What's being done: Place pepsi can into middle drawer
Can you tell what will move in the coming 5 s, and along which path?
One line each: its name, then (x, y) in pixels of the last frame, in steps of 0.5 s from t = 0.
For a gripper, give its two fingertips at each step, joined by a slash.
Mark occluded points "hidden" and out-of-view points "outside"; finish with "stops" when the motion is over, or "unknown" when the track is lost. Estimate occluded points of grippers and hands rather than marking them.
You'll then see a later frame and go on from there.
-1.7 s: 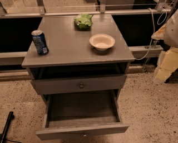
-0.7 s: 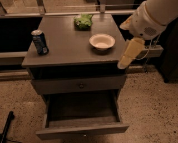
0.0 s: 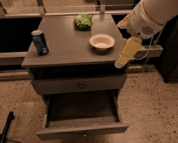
robot gripper with yellow fingers: (118, 66)/(117, 25) (98, 54)/(102, 18) (83, 48)/(92, 13) (72, 47)/(82, 14) (60, 51)/(69, 22) (48, 54)/(56, 28) (40, 52)/(50, 27) (33, 50)/(45, 27) (29, 46)/(39, 31) (27, 43)/(33, 34) (28, 41)/(34, 33)

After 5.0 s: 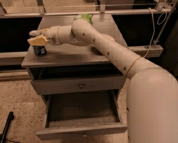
blue pepsi can: (38, 43) (49, 47) (61, 52) (74, 58) (80, 61) (84, 73) (89, 80) (95, 83) (97, 84) (99, 94) (99, 102)
robot gripper with yellow fingers: (28, 41)/(34, 33) (41, 48)/(45, 37) (54, 54)/(56, 41) (67, 62)/(68, 46) (73, 65)/(73, 49) (78, 76)/(79, 62) (84, 84)/(85, 70) (90, 87)/(90, 74) (92, 88)/(93, 74) (94, 98)/(95, 86) (95, 105)/(95, 94)

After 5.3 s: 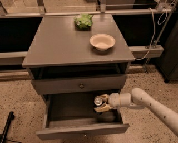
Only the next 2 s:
blue pepsi can: (98, 106) (98, 108) (99, 109) (103, 111) (106, 112)
robot gripper with yellow fingers: (94, 109)/(95, 98) (93, 111)/(95, 100) (94, 114)/(95, 99) (95, 117)/(97, 96) (96, 120)/(98, 93)

